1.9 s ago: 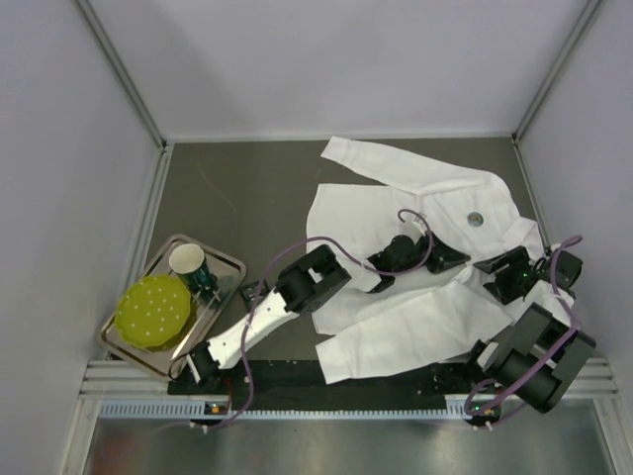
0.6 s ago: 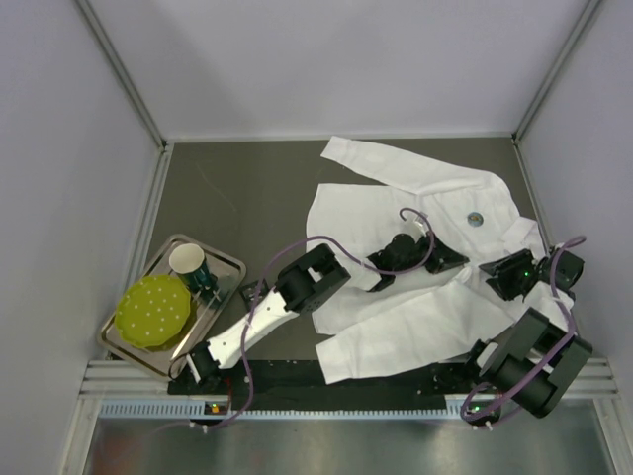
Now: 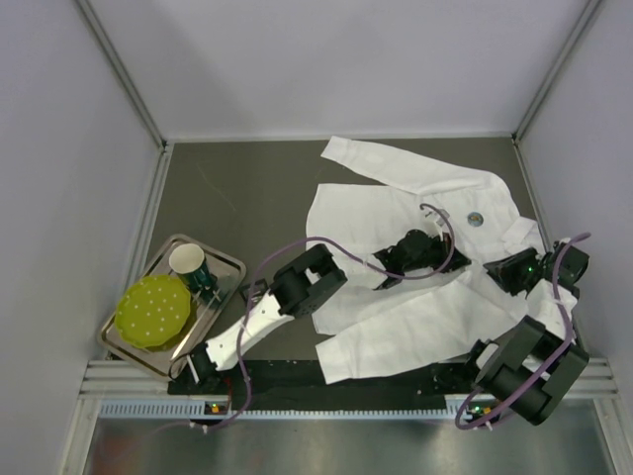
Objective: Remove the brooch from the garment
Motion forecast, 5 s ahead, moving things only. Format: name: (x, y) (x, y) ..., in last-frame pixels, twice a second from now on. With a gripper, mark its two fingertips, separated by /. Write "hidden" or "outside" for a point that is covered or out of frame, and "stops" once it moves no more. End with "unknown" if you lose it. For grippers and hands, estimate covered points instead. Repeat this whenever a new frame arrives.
robot's left gripper: (469, 260)/(469, 260) (472, 256)/(472, 256) (474, 258)/(474, 258) (475, 256)/(475, 256) (476, 256)/(476, 256) (476, 256)/(476, 256) (474, 265)/(474, 265) (476, 262)/(476, 262) (474, 262)/(474, 262) (471, 282)/(471, 282) (476, 273)/(476, 273)
robot's right gripper: (486, 266)/(488, 270) (483, 265)/(483, 266) (481, 263)/(481, 264) (481, 264)/(481, 264) (479, 263)/(480, 264) (480, 264)/(480, 264) (476, 269)/(476, 269) (479, 262)/(479, 262) (476, 263)/(476, 263) (468, 254)/(473, 259) (476, 261)/(481, 267)

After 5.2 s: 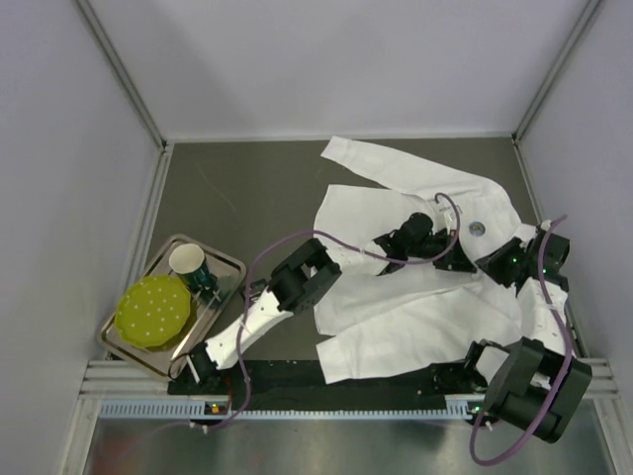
robot's left gripper: (475, 269)/(475, 269) (470, 262)/(470, 262) (471, 260)/(471, 260) (469, 261)/(469, 261) (469, 261)/(469, 261) (471, 260)/(471, 260) (467, 261)/(467, 261) (465, 262)/(465, 262) (461, 263)/(461, 263) (463, 259)/(463, 259) (467, 270)/(467, 270)

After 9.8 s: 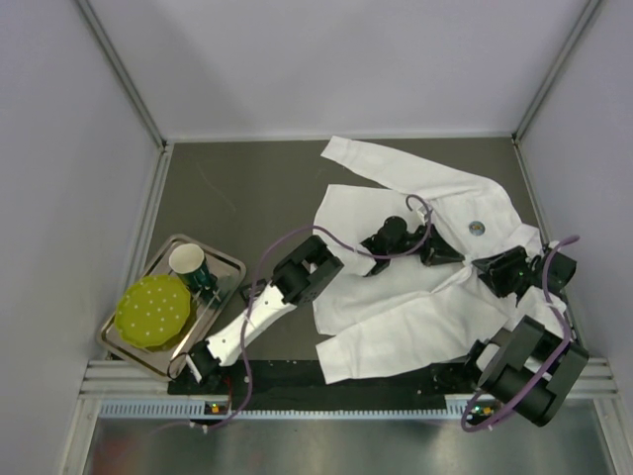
robot's right gripper: (476, 262)/(481, 274) (477, 261)/(482, 274) (478, 260)/(481, 269) (478, 263)/(478, 265) (478, 266)/(478, 266) (477, 266)/(477, 266) (478, 263)/(478, 263) (472, 261)/(472, 261) (474, 261)/(474, 261) (482, 266)/(486, 275) (483, 267)/(485, 274)

